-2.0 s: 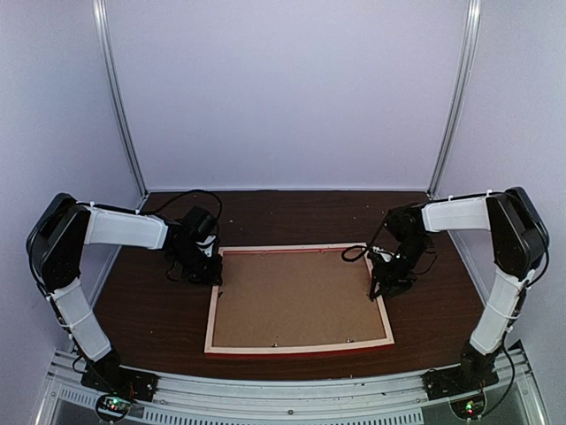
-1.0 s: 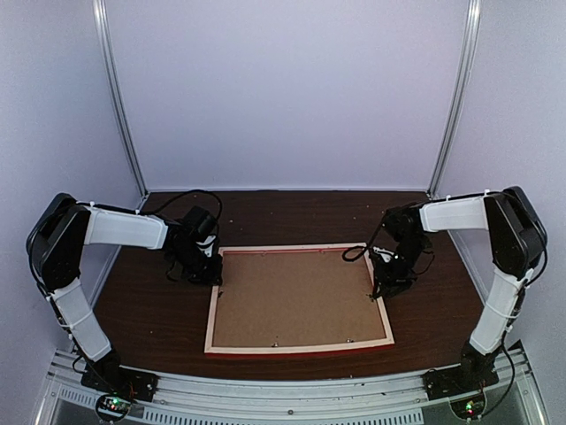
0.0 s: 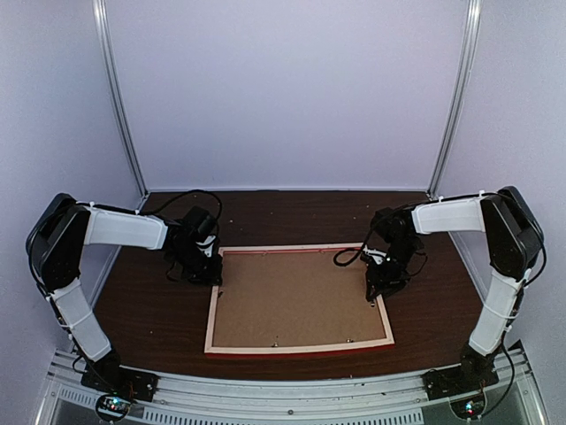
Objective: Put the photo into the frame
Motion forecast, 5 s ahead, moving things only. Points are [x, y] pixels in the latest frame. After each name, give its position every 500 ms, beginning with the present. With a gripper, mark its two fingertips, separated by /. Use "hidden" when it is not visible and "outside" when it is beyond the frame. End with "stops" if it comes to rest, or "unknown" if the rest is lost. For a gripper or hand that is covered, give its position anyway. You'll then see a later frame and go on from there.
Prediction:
red picture frame with photo: [296, 298] [296, 298] [296, 298] [296, 298] [296, 298] [296, 298] [296, 298] [296, 298] [296, 298] [287, 287] [283, 282]
robot's left gripper: [215, 283]/[221, 283] [215, 283]/[221, 283] [215, 283]/[221, 283] [215, 283]/[221, 283] [215, 283]/[221, 283] [215, 283]/[221, 283] [215, 283]/[221, 283] [215, 283]/[221, 283] [211, 284]/[221, 284] [201, 282]/[223, 283] [194, 257]/[225, 260]
robot's right gripper: [368, 300]/[380, 298] [368, 304]/[382, 302] [372, 305]/[382, 303] [374, 305]/[382, 304] [374, 304]/[382, 303] [371, 304]/[383, 303] [375, 304]/[383, 303] [374, 302]/[384, 301] [375, 299]/[382, 299] [364, 282]/[369, 282] [361, 275]/[376, 275]

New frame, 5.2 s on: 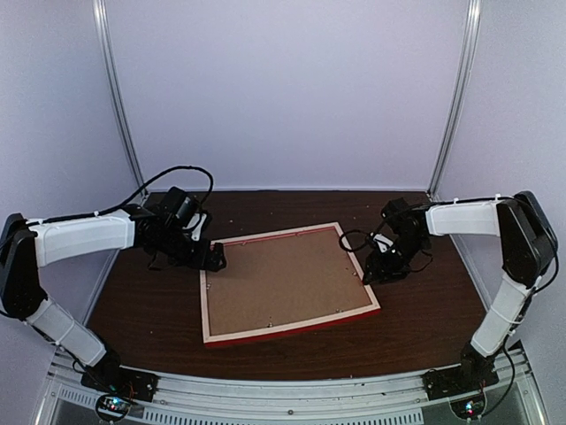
red picture frame with photo: [282, 282] [282, 281] [282, 281] [281, 281] [276, 282] [274, 282] [271, 279] [269, 279] [268, 280] [266, 275] [268, 269]
robot's left gripper: [196, 261]/[226, 265] [224, 271]/[252, 280] [273, 290]/[292, 318] [312, 306]/[319, 344] [315, 297]/[316, 333] [309, 295]/[310, 324] [306, 303]/[306, 319] [303, 302]/[303, 320] [300, 302]/[300, 321] [297, 303]/[298, 315] [293, 294]/[294, 305]
robot's right gripper: [363, 282]/[379, 282] [362, 290]/[372, 288] [364, 286]/[368, 286] [362, 284]/[366, 283] [359, 285]/[364, 285] [358, 286]/[363, 286] [356, 285]/[360, 285] [354, 284]/[359, 284] [352, 284]/[357, 285] [351, 281]/[355, 281] [347, 273]/[356, 274]

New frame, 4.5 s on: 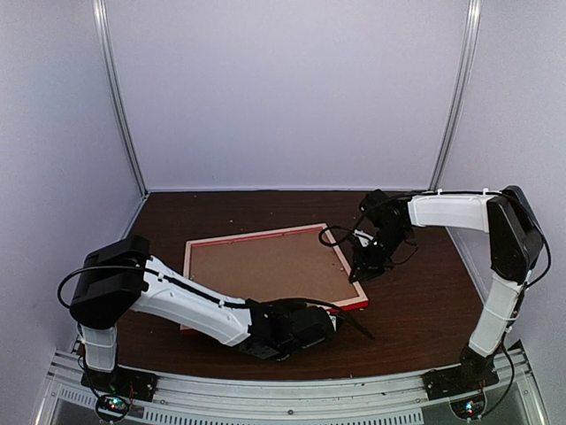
red picture frame with photo: [266, 275] [268, 270] [271, 263] [264, 240] [245, 204] [223, 196] [217, 226] [226, 255] [233, 267] [236, 271] [240, 270]
robot's left gripper: [297, 303]/[298, 315] [293, 294]/[294, 305] [293, 278]/[293, 286] [282, 242]/[284, 252] [252, 186]/[257, 195] [220, 156]/[225, 164] [228, 199]/[231, 206] [251, 215]/[253, 221] [258, 224]/[259, 229] [264, 229]/[266, 234] [266, 227]/[267, 236]
robot's right gripper: [351, 281]/[355, 281] [347, 273]/[356, 274] [360, 223]/[370, 224] [373, 213]/[383, 214] [384, 195]/[394, 197] [375, 182]/[388, 184] [349, 192]/[361, 183] [335, 207]/[343, 185] [330, 214]/[337, 192] [326, 226]/[329, 211] [332, 230]/[333, 221]

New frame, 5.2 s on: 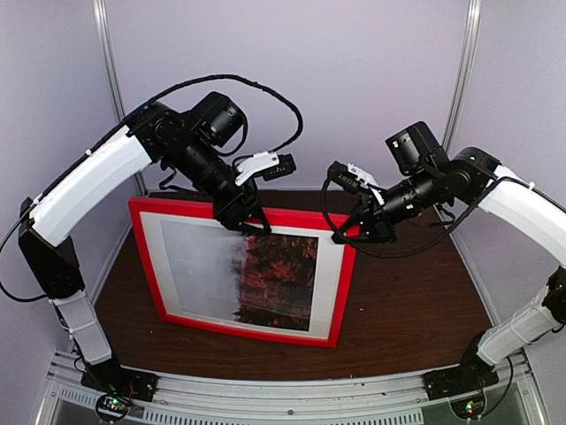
red picture frame with photo: [242, 269] [255, 263] [291, 225] [303, 222] [305, 225] [307, 238] [310, 253] [311, 260] [312, 263] stops
robot's left gripper: [264, 215]/[268, 233] [227, 168]/[248, 199] [204, 174]/[234, 199] [204, 201]/[236, 223] [215, 231]/[247, 244] [225, 252]/[256, 263] [229, 257]/[259, 267] [228, 259]/[258, 269] [227, 258]/[257, 269] [222, 260]/[251, 270] [225, 263]/[255, 268]
robot's right gripper: [335, 238]/[335, 232] [338, 231]/[341, 226] [356, 203]/[360, 203] [366, 208]/[371, 210] [362, 223]/[367, 227] [363, 254]/[369, 260] [363, 284]/[371, 292] [362, 297]/[372, 306] [364, 298]/[380, 312] [378, 286]/[404, 297] [366, 260]/[397, 262]

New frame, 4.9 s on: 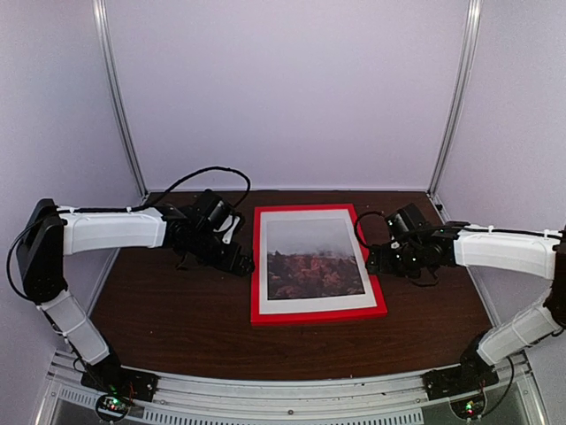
red picture frame with photo: [313, 264] [313, 264] [311, 264] [306, 265] [292, 271] [289, 280] stops
robot's left gripper: [224, 261]/[253, 268] [230, 266]/[258, 268] [236, 267]/[263, 267] [248, 265]/[272, 262] [233, 275]/[256, 271] [226, 288]/[251, 284] [180, 253]/[213, 256] [137, 221]/[174, 227] [134, 229]/[170, 235] stops
robot's right gripper: [367, 264]/[398, 268] [361, 255]/[390, 258] [344, 255]/[370, 261] [339, 250]/[363, 259] [325, 262]/[351, 270] [327, 282]/[356, 287] [353, 253]/[386, 248] [375, 230]/[410, 222] [402, 235]/[437, 227] [404, 231]/[440, 224] [404, 231]/[440, 224]

